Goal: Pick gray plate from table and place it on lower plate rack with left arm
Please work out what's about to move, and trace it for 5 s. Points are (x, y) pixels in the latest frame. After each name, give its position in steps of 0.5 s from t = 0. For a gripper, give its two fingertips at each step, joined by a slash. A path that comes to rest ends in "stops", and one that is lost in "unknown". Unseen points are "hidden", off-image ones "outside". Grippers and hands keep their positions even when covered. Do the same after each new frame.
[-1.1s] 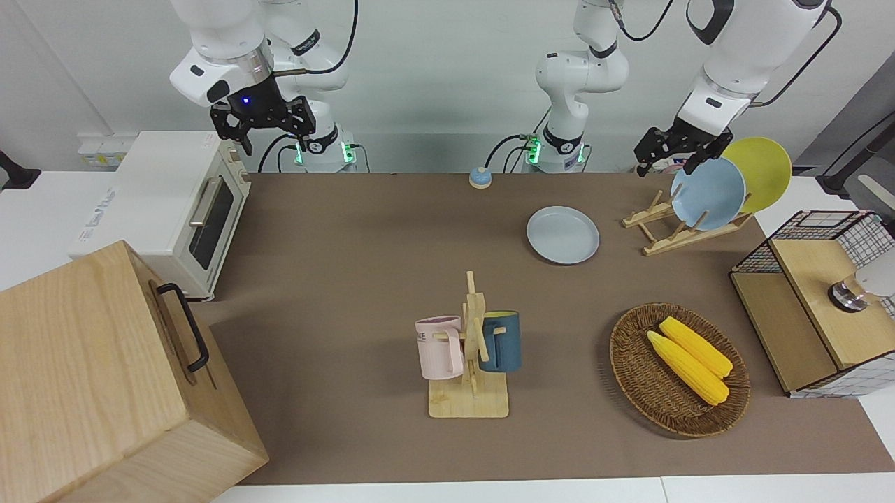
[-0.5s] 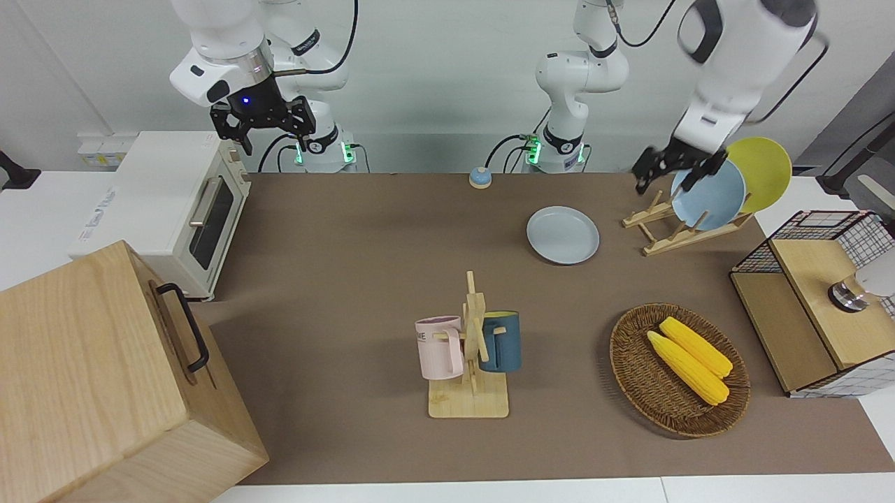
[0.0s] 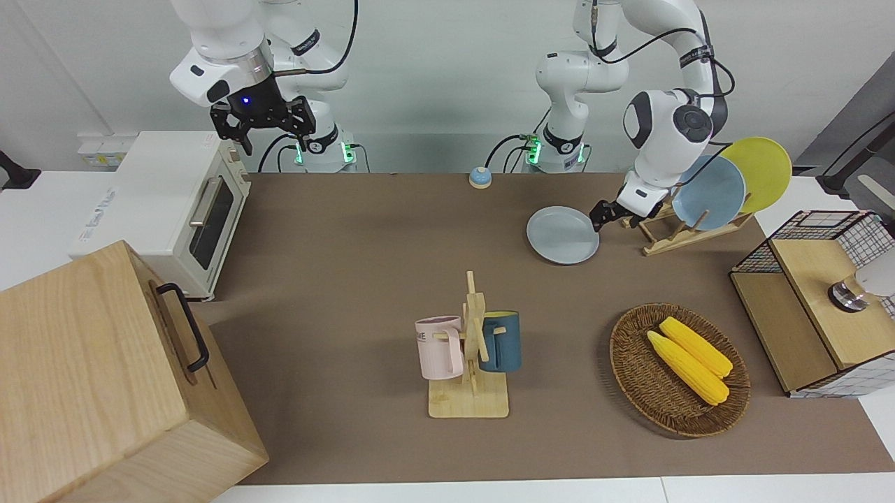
gray plate: (562, 235) (562, 235) (563, 237) (566, 241) (580, 237) (617, 224) (655, 206) (674, 203) (673, 207) (668, 211) (666, 212)
robot's left gripper: (597, 228)/(630, 224) (582, 228)/(611, 224) (587, 237)/(602, 235) (596, 236)/(597, 236) (614, 225)/(615, 225) (648, 207)/(649, 206) (692, 181)/(693, 180) (706, 172)/(707, 171) (700, 176)/(701, 175) (683, 183)/(696, 173) (652, 202)/(684, 176)

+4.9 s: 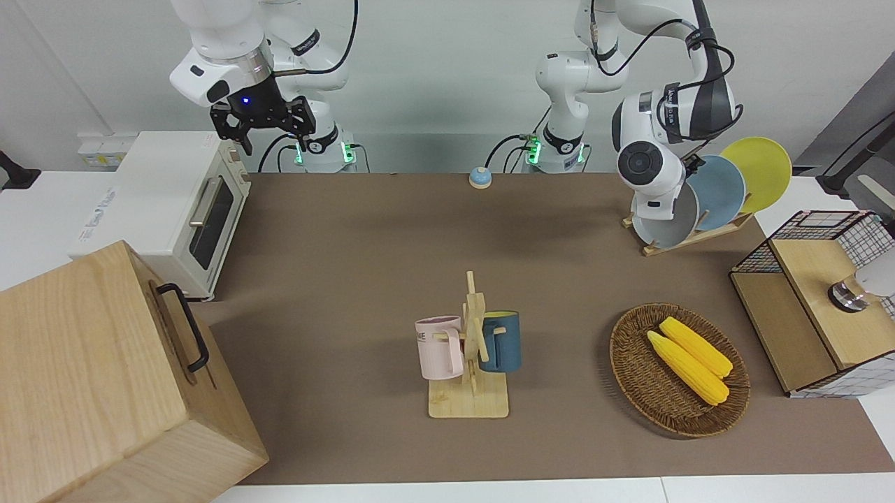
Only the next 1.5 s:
robot's left gripper: (660, 196)/(691, 171) (637, 209)/(669, 184) (612, 211)/(650, 196) (607, 198)/(649, 193)

